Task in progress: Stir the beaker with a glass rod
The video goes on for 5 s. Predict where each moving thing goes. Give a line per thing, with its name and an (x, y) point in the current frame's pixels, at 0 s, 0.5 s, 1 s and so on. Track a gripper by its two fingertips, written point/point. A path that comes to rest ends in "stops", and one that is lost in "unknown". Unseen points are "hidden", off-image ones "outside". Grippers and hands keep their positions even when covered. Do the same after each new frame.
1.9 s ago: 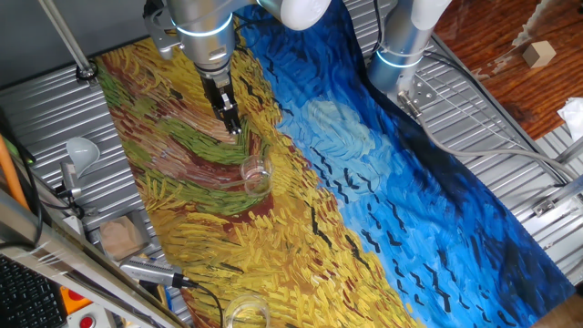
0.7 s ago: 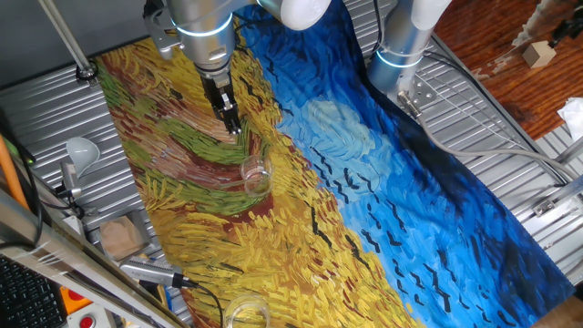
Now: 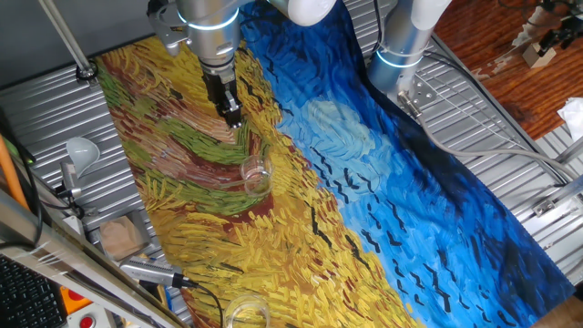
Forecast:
gripper: (233, 130)/(218, 107) (227, 124)/(222, 116) (222, 121)/(222, 121) (218, 121)/(218, 121) (219, 125)/(219, 125) (222, 128)/(222, 128) (220, 129)/(220, 129) (221, 128)/(221, 128) (222, 127)/(222, 127) (222, 137)/(222, 137) (229, 143)/(228, 142)

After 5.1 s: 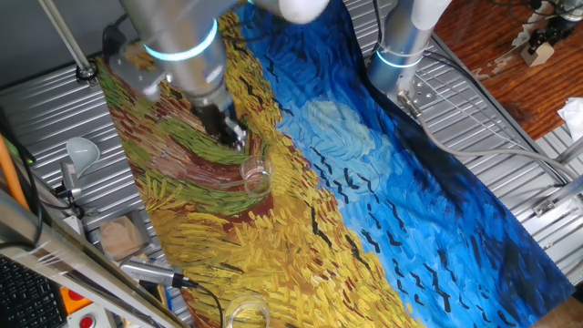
clear glass beaker: (256, 176) (256, 176) (256, 176) (256, 176) (256, 176) (256, 176) (275, 176) (278, 182) stops
gripper: (231, 149)/(227, 146) (231, 173)/(225, 168) (233, 178)/(227, 172) (233, 183)/(227, 178) (228, 189)/(222, 183) (228, 192)/(222, 186) (226, 191)/(223, 188) (225, 189)/(223, 187) (224, 187)/(222, 185) stops

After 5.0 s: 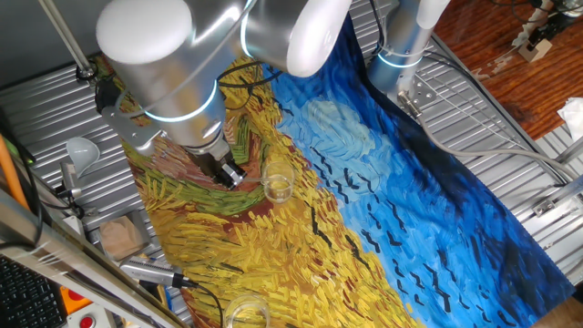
thin glass rod: (240, 179) (246, 179) (248, 179) (248, 174) (251, 172) (251, 176) (251, 179) (254, 179) stops
gripper: (226, 183)/(224, 181) (229, 181)/(227, 179) (228, 177)/(226, 176) (226, 169)/(223, 167) (228, 167)/(226, 165) (226, 172)/(224, 171) (229, 171)/(227, 169) (231, 167)/(229, 165) (231, 165)/(229, 163) (234, 162)/(231, 160) (236, 167)/(234, 165)

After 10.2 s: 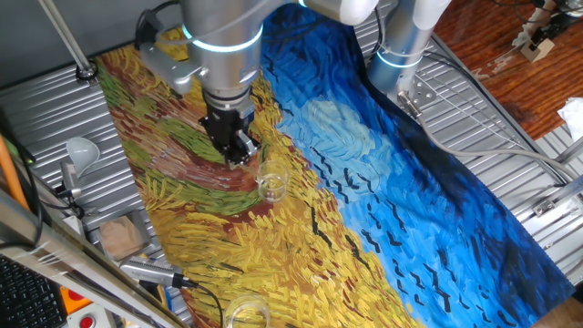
gripper: (231, 164)/(229, 162) (230, 164)/(228, 162) (228, 166)/(226, 164) (227, 166)/(225, 164) (225, 167)/(223, 165) (223, 168)/(221, 167) stops

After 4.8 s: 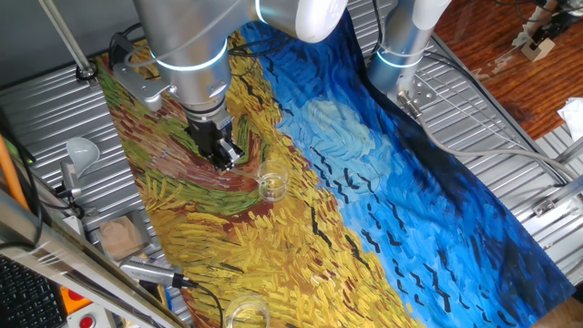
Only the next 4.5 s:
gripper: (221, 169)/(218, 168) (220, 170)/(218, 168) (222, 172)/(216, 167) (222, 171)/(216, 166) (221, 162)/(214, 157) (221, 136)/(213, 132) (213, 122)/(205, 119) (212, 121)/(204, 118) (211, 120)/(206, 118) (201, 121)/(201, 121)

